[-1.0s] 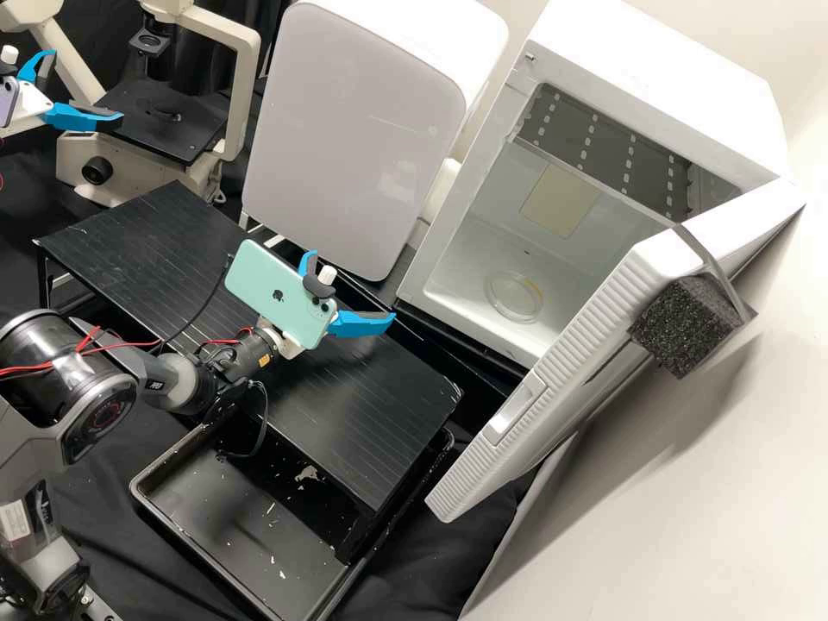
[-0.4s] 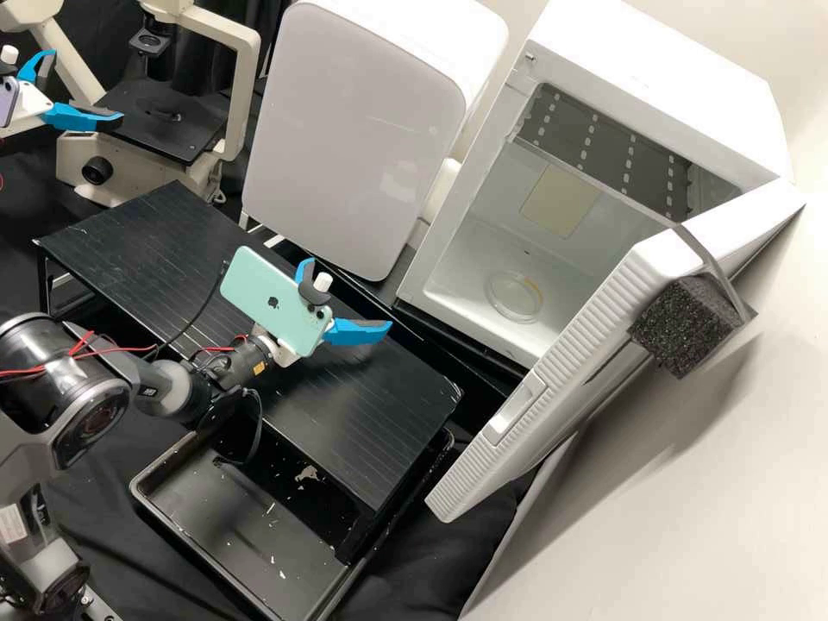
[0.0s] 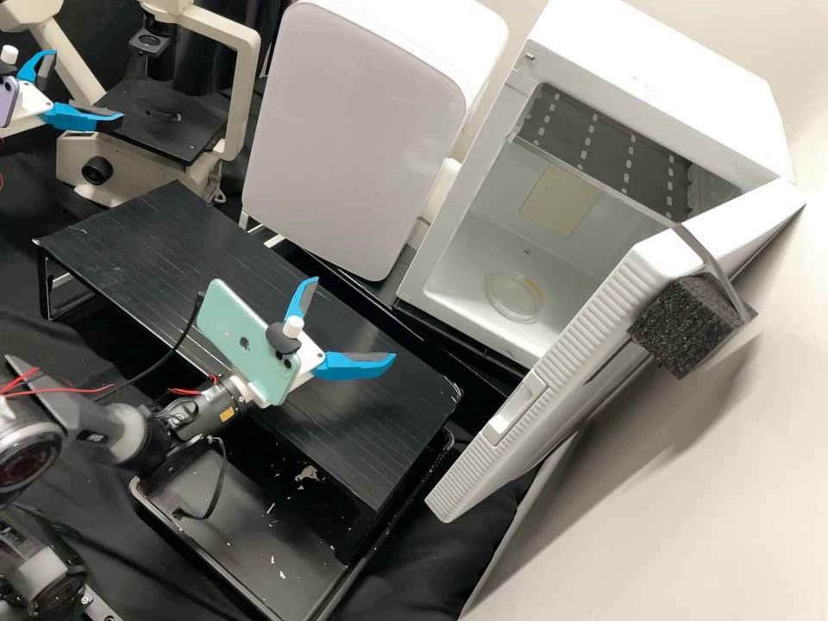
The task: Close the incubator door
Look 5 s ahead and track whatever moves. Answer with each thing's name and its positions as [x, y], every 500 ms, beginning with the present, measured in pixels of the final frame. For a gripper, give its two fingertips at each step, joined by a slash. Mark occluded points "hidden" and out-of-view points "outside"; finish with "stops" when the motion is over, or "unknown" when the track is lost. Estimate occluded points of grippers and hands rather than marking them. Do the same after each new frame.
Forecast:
white ribbed incubator door: [613, 345] [613, 345] [613, 345] [613, 345] [613, 345] [613, 345] [613, 345] [602, 331] [595, 322] stops
robot's right gripper: [390, 358]/[309, 278] [391, 449]/[337, 346] [406, 513]/[373, 395] [449, 524]/[421, 409] [460, 519]/[432, 402] [458, 501]/[426, 383] [461, 502]/[430, 384] [442, 454]/[400, 334] [418, 393]/[357, 283] [415, 427]/[369, 313] [460, 478]/[423, 372]

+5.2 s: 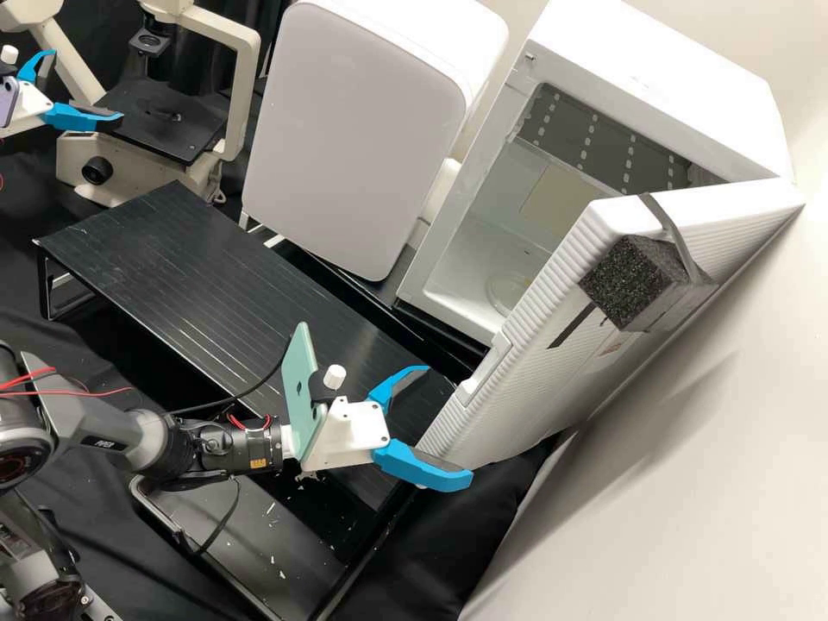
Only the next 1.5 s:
white ribbed incubator door: [595, 322] [591, 317] [569, 269] [572, 246]
robot's right gripper: [459, 480]/[423, 370] [453, 452]/[410, 331] [404, 330]/[322, 228] [368, 306]/[271, 208]

